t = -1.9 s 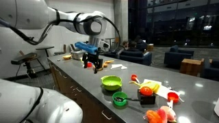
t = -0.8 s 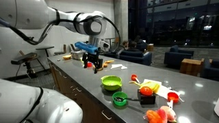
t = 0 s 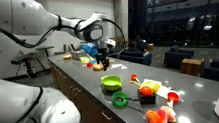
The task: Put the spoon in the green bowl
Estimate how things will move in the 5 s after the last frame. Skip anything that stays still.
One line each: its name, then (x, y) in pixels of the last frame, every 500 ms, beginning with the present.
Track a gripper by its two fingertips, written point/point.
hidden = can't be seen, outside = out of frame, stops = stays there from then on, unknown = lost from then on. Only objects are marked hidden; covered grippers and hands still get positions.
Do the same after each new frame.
gripper: (105, 71)/(99, 65) (113, 75)/(109, 68) (120, 83)/(119, 75) (120, 83)/(118, 74) (121, 85)/(119, 76) (122, 91)/(122, 82) (125, 97)/(126, 87) (129, 101)/(129, 91) (132, 102)/(133, 92) (135, 106)/(135, 95) (135, 105)/(135, 99)

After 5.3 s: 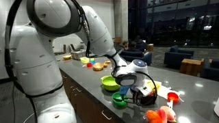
black spoon: (126, 99) (124, 98) (124, 91) (120, 82) (116, 73) (115, 71) (116, 73) (116, 79) (115, 82) stops
gripper: (134, 103)/(134, 101) (133, 101)/(133, 100) (132, 94)/(132, 93) (129, 81)/(129, 80) (124, 70)/(124, 70) (122, 67)/(122, 67) (123, 69)/(123, 68) (121, 77)/(121, 77) (118, 82)/(117, 81) (118, 87)/(114, 82) (119, 84)/(113, 79)

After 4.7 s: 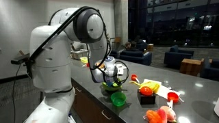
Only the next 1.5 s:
gripper: (119, 86)/(114, 81) (119, 82)/(113, 78) (122, 76)/(116, 73) (128, 68)/(121, 66)

